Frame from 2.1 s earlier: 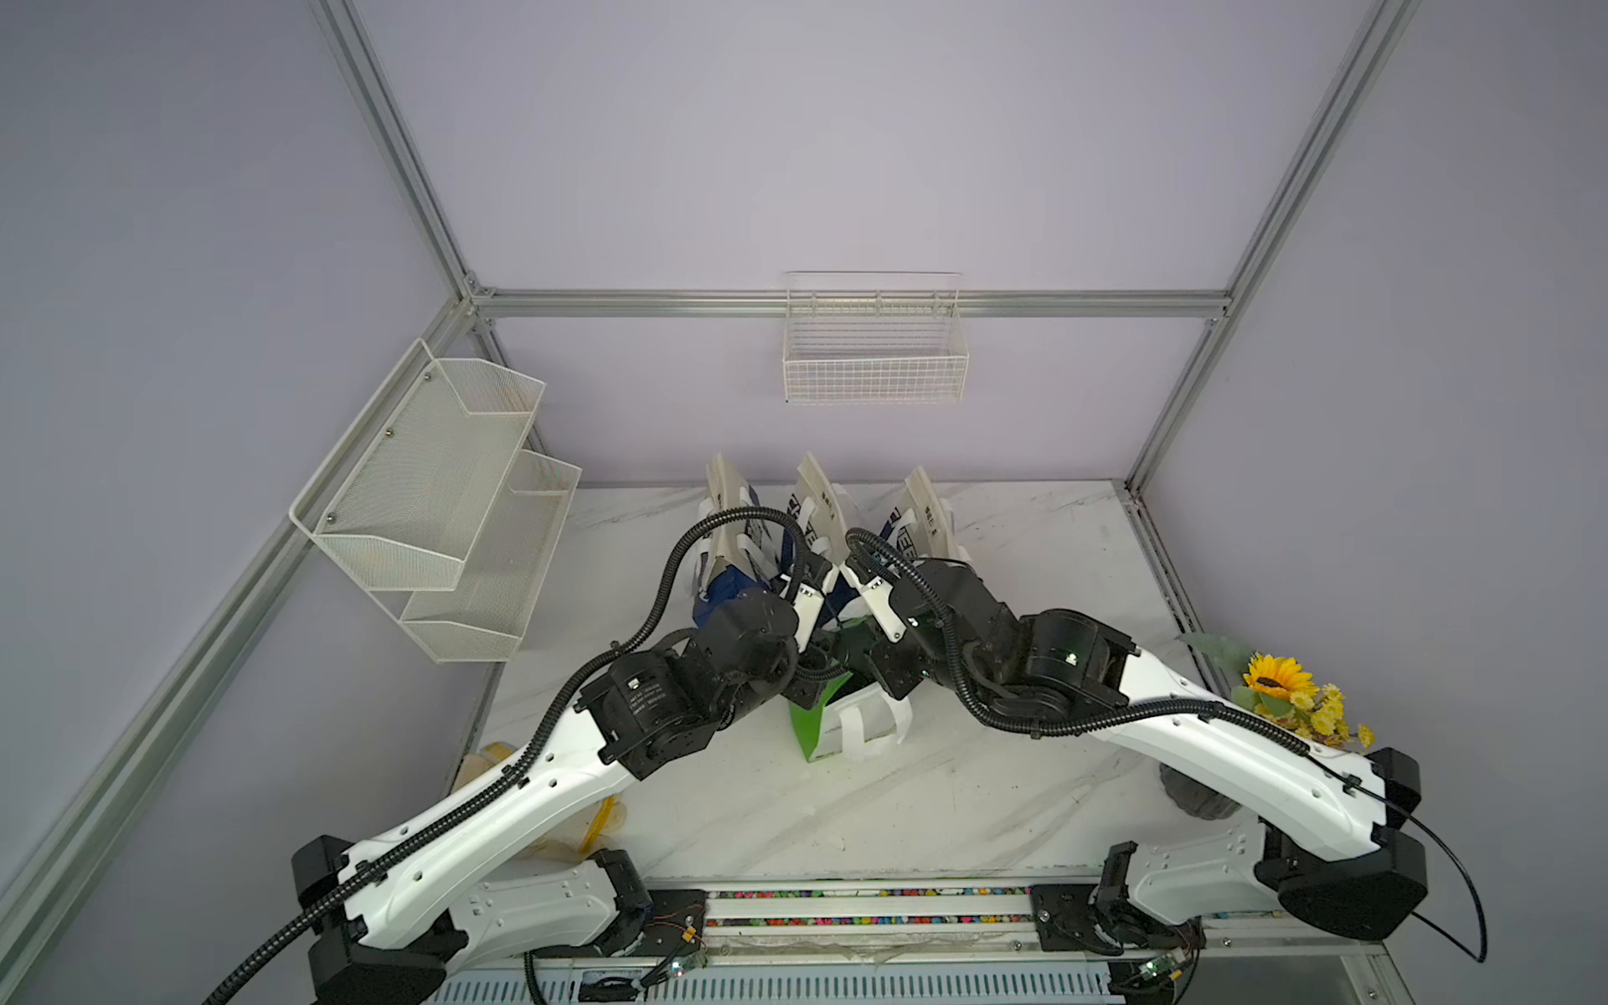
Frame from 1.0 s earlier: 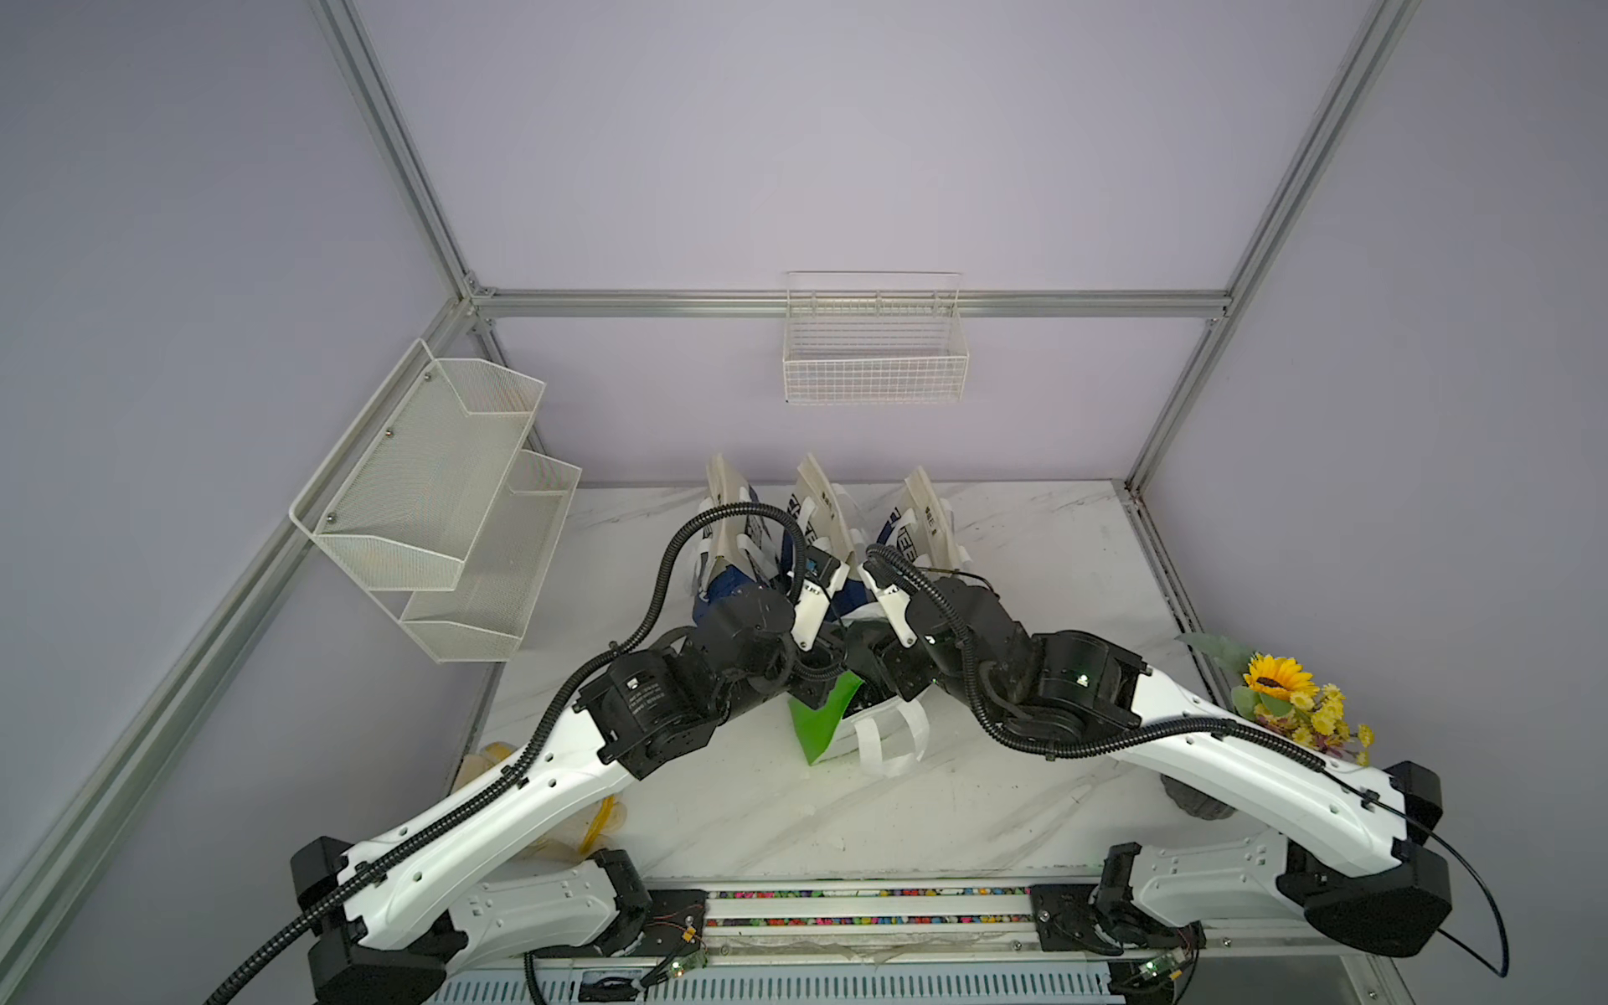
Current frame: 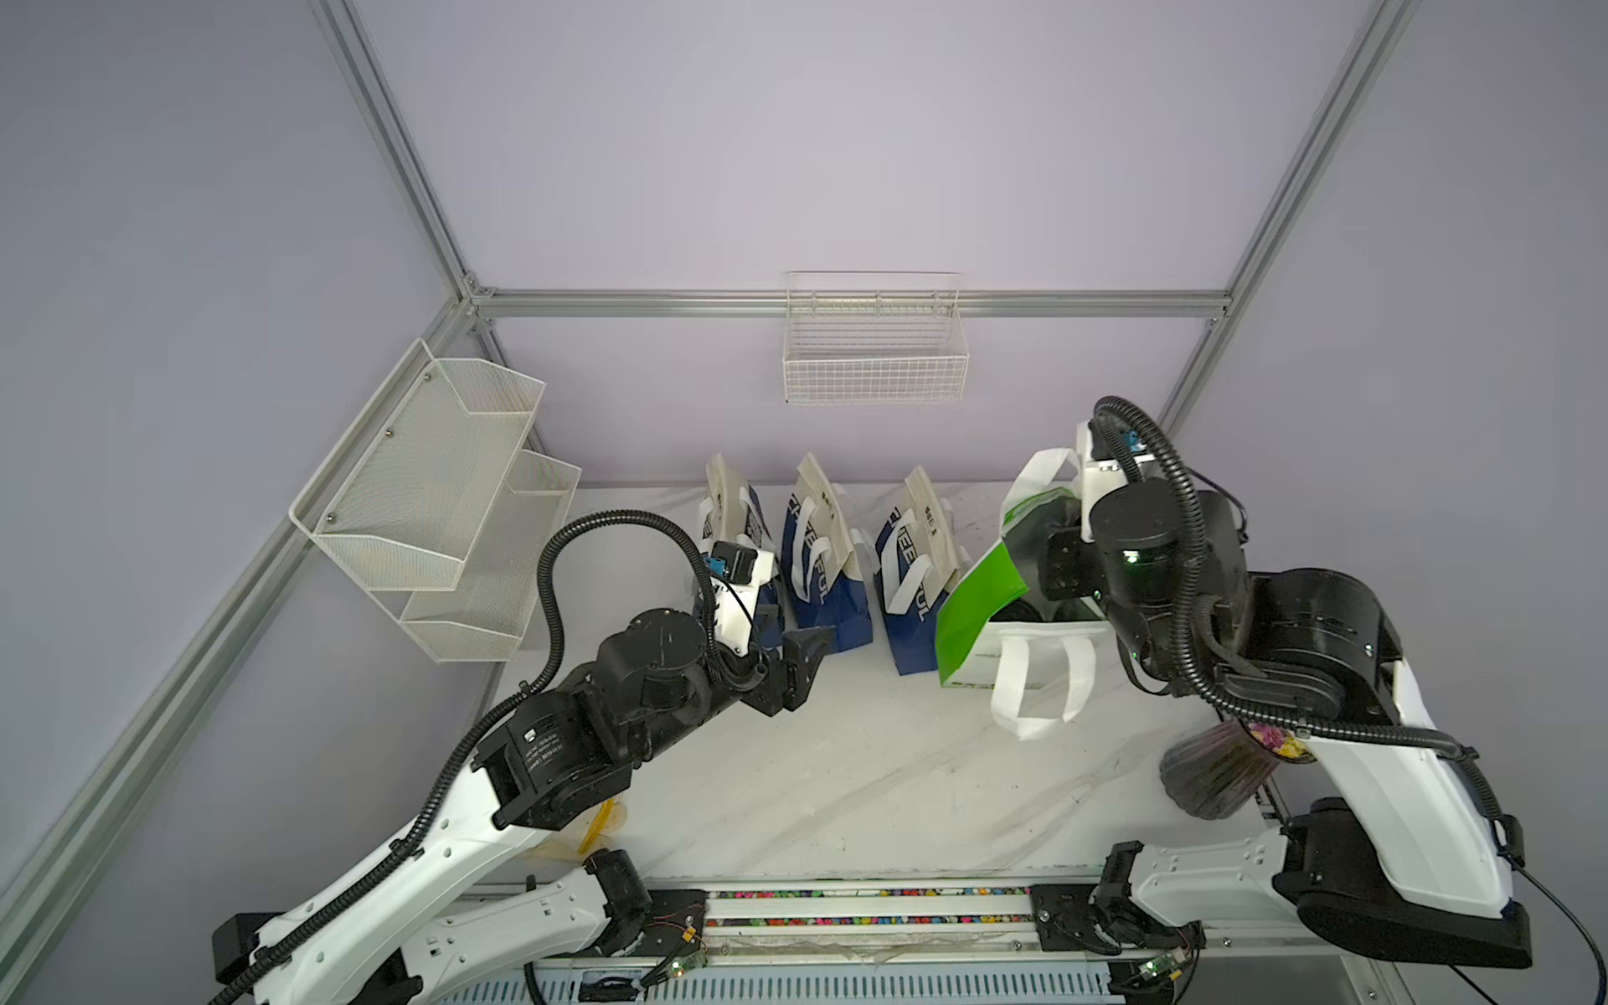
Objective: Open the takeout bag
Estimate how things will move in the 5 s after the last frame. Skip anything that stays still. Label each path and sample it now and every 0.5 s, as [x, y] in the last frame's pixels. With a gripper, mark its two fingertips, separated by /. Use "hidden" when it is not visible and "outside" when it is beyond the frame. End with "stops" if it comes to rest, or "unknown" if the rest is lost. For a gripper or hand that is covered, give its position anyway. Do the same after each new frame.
green and white takeout bag: [1025, 603] [1058, 505] [1074, 505] stops
blue and cream takeout bag: [922, 580] [922, 580] [922, 580] [922, 580] [922, 580] [922, 580] [928, 592] [942, 646] [894, 671] [865, 685] [867, 683]
robot's left gripper: [781, 611]/[834, 634] [794, 642]/[842, 656] [808, 660]/[854, 670] [814, 655]/[858, 661] [796, 656]/[840, 660] [744, 656]/[787, 646] [744, 670]/[784, 660] [770, 658]/[807, 651] [795, 645]/[824, 637] [784, 637]/[811, 627] [776, 637]/[802, 622]
robot's right gripper: [1058, 503]/[1062, 503] [1105, 399]/[1108, 399] [1108, 484]/[1110, 485] [1116, 472]/[1144, 491] [1073, 417]/[1113, 433] [904, 510]/[943, 509] [933, 516]/[934, 516] [937, 594]/[939, 593] [866, 643]/[868, 641] [824, 632]/[826, 631] [848, 621]/[850, 620]

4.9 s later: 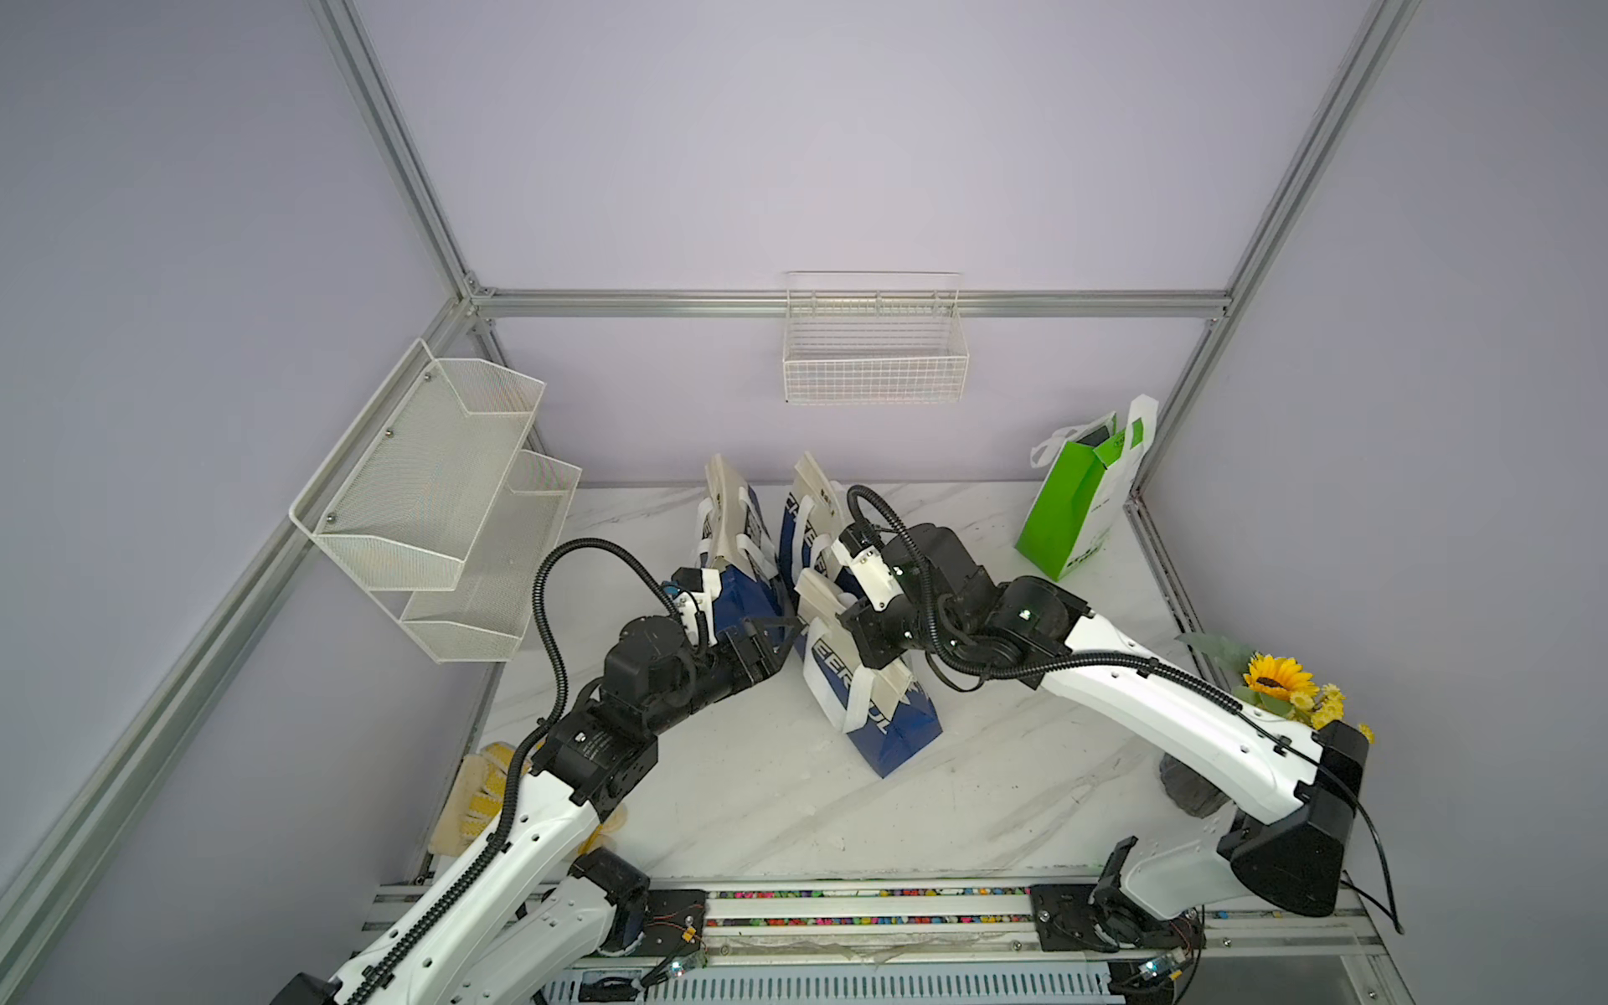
blue and cream takeout bag: [869, 681] [857, 691] [855, 694] [854, 696] [853, 697] [852, 698] [853, 700] [848, 705] stops
robot's left gripper: [773, 638]/[800, 624] [786, 633]/[810, 619] [789, 619]/[808, 605] [793, 621]/[810, 606] [804, 609]/[816, 598] [813, 603]/[818, 597] [813, 601]/[813, 600] [808, 640]/[809, 639] [798, 643]/[799, 642] [792, 645]/[793, 644] [779, 649]/[780, 648]
robot's right gripper: [841, 622]/[843, 621] [849, 627]/[873, 613] [824, 606]/[844, 595] [819, 604]/[822, 603] [818, 606]/[819, 606] [820, 606]/[821, 605] [818, 611]/[842, 601] [792, 663]/[836, 635] [797, 685]/[858, 643] [809, 645]/[864, 612] [806, 671]/[866, 626]

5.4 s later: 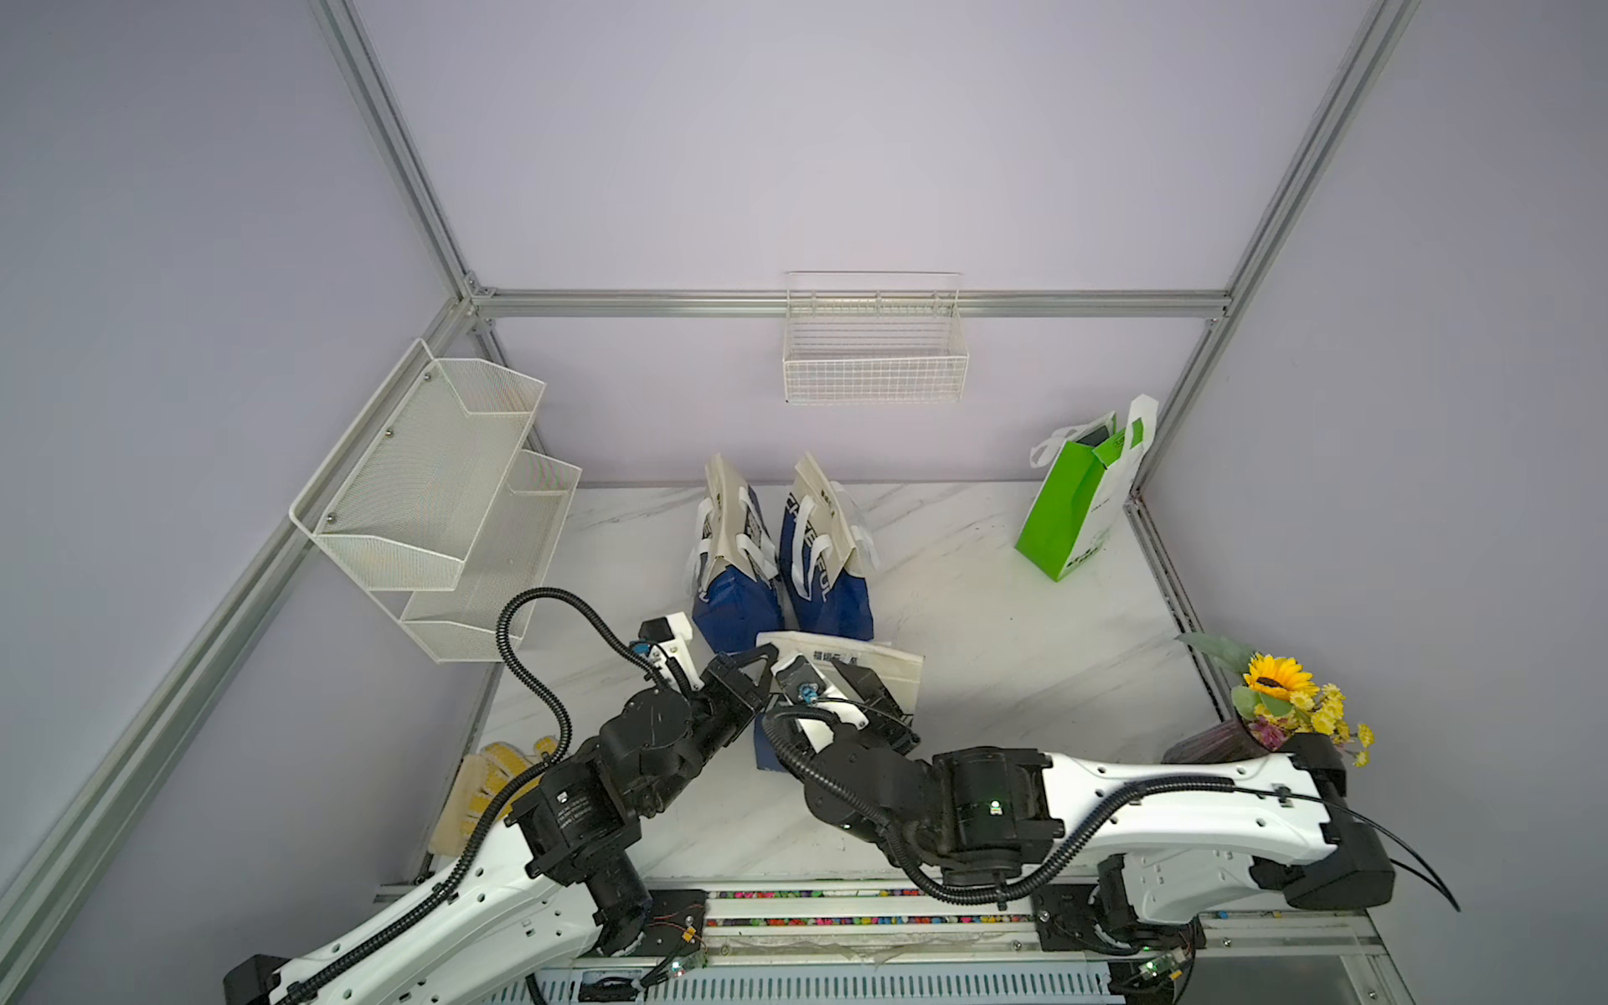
blue and cream takeout bag: [837, 703] [835, 702] [827, 692] [818, 688] [812, 691] [801, 686] [819, 678] [833, 679] [839, 683] [844, 681] [854, 676]
robot's left gripper: [775, 649]/[776, 648] [772, 649]/[773, 648] [769, 641]/[769, 640] [773, 639]/[774, 638] [763, 640]/[764, 639] [758, 645]/[759, 644] [753, 621]/[769, 601] [810, 639]/[838, 618] [840, 619]/[850, 609] [847, 610]/[849, 608] [865, 606]/[866, 605]
robot's right gripper: [780, 704]/[833, 662] [812, 658]/[845, 636] [851, 637]/[852, 636] [824, 654]/[862, 624] [787, 659]/[821, 624] [798, 629]/[800, 627] [830, 635]/[831, 634] [833, 631]/[835, 630] [843, 635]/[844, 634] [852, 640]/[895, 618] [874, 656]/[940, 624]

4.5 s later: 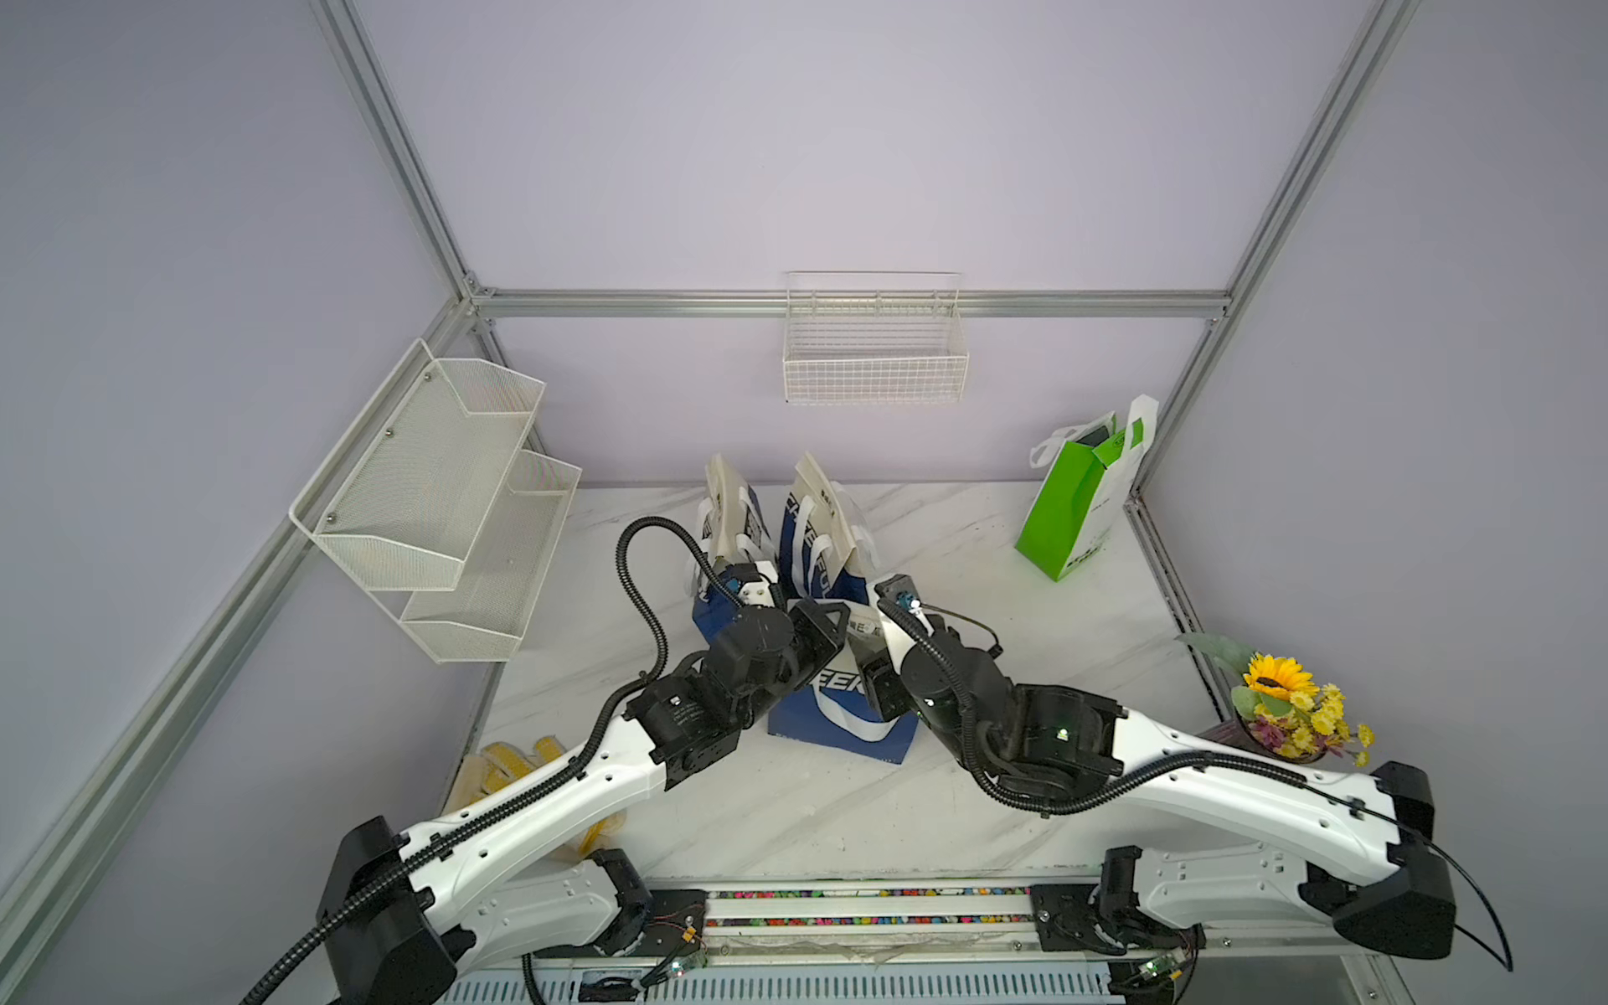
blue and cream takeout bag: [844, 681] [854, 676] [840, 678] [822, 681] [825, 682] [823, 683] [814, 689] [808, 692] [807, 688] [846, 660] [959, 607]
robot's left gripper: [847, 610]/[849, 608] [865, 606]/[866, 605] [853, 609]/[854, 608] [827, 622]/[828, 621] [801, 631]/[801, 629] [816, 625]/[817, 624] [809, 629]/[810, 628] [792, 634]/[803, 612] [783, 623]/[796, 593] [744, 615]/[768, 590] [759, 631]/[783, 623]
robot's right gripper: [852, 640]/[895, 618] [874, 656]/[940, 624] [856, 641]/[917, 610] [843, 630]/[890, 608] [869, 638]/[932, 612] [840, 669]/[904, 621] [823, 640]/[875, 592] [827, 631]/[879, 581] [813, 603]/[832, 583] [852, 580]/[854, 579] [984, 503]/[987, 503]

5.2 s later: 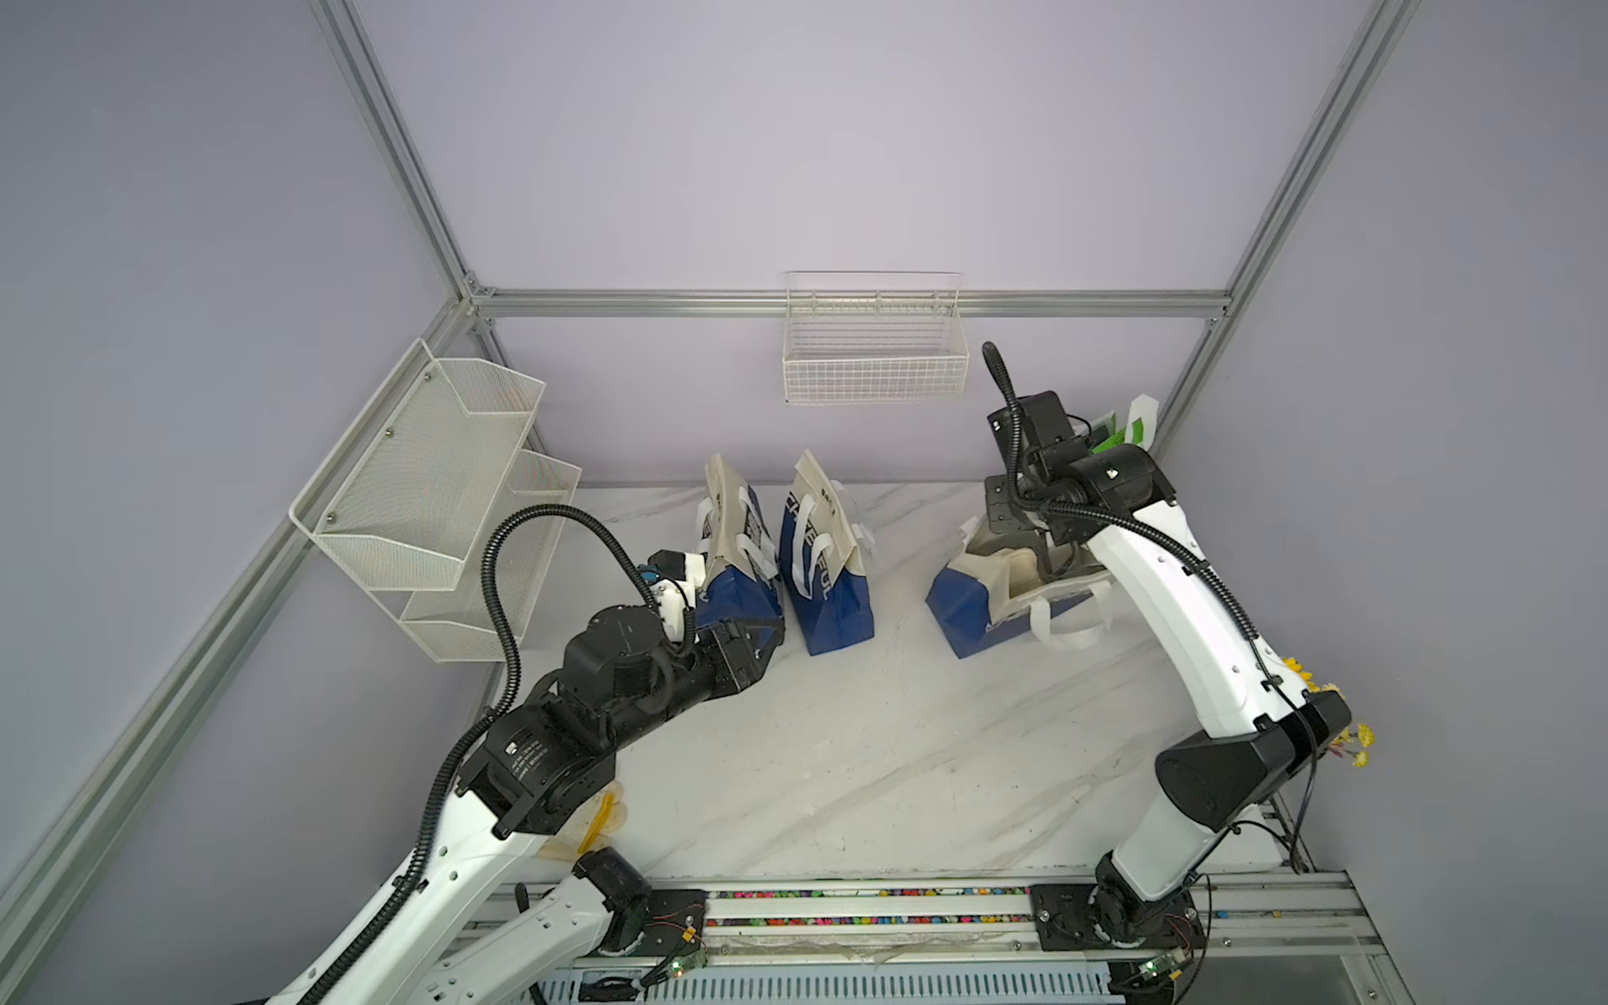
blue and cream takeout bag: [1018, 583] [1030, 548] stops
blue and cream takeout bag: [824, 565] [824, 565] [824, 565] [824, 565] [824, 565] [841, 614] [854, 662] [852, 676] [848, 677] stops
robot's left gripper: [761, 632]/[783, 625] [763, 645]/[785, 639] [762, 661]/[786, 653] [737, 664]/[771, 651] [727, 678]/[762, 662] [743, 677]/[778, 660] [775, 658]/[805, 643] [784, 637]/[808, 621] [799, 618]/[815, 601] [801, 602]/[810, 590] [808, 584]/[811, 577]
robot's right gripper: [1020, 501]/[1022, 501] [1087, 473]/[1090, 473] [1063, 446]/[1108, 453] [844, 512]/[904, 498] [825, 527]/[853, 523] [849, 532]/[851, 532] [862, 619]/[870, 616] [826, 588]/[849, 580] [825, 594]/[827, 593] stops

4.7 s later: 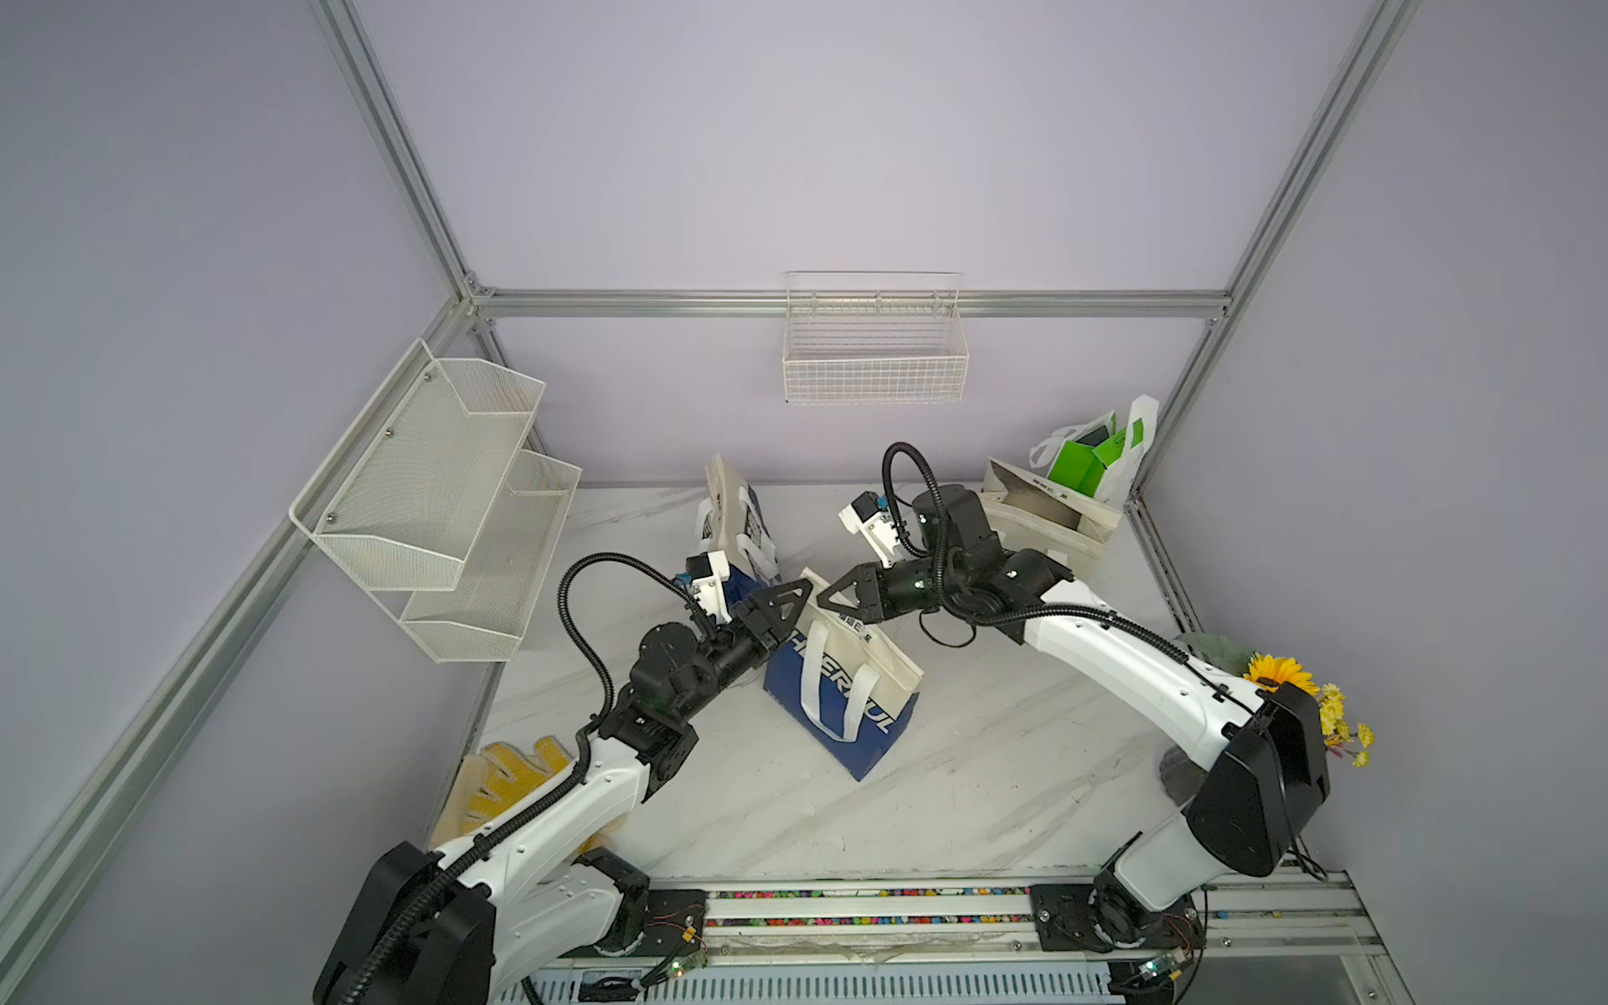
blue and cream takeout bag: [842, 678] [837, 671] [838, 688] [839, 706] [839, 709] [829, 678] [812, 666] [802, 664] [795, 666] [798, 680] [803, 686]
robot's left gripper: [803, 596]/[810, 585] [809, 582]/[812, 576] [804, 595]/[805, 595] [793, 628]/[794, 627] [792, 636]/[793, 635] [783, 648]/[784, 647] stops
robot's right gripper: [817, 603]/[819, 603] [816, 597]/[817, 596] [809, 615]/[841, 601] [790, 657]/[821, 631] [791, 665]/[824, 637] [814, 645]/[844, 623] [811, 666]/[848, 630] [768, 659]/[808, 617] [767, 628]/[802, 594] [792, 642]/[827, 603] [774, 669]/[802, 630]

